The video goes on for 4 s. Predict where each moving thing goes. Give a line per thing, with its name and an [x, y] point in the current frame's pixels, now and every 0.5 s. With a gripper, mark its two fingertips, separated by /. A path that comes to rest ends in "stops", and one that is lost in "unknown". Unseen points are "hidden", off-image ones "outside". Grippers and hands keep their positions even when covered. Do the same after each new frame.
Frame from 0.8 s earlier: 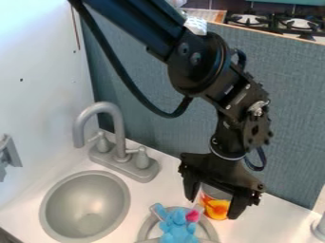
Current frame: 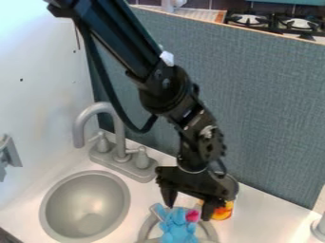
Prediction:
blue plush toy: [178, 229] [177, 231] [176, 234] [170, 236] hidden hidden hidden hidden [113, 241]
black robot gripper: [170, 207]/[205, 220] [168, 220]/[198, 231] [166, 233]/[191, 241] [158, 232]/[178, 238] outside outside outside outside [115, 204]/[155, 207]

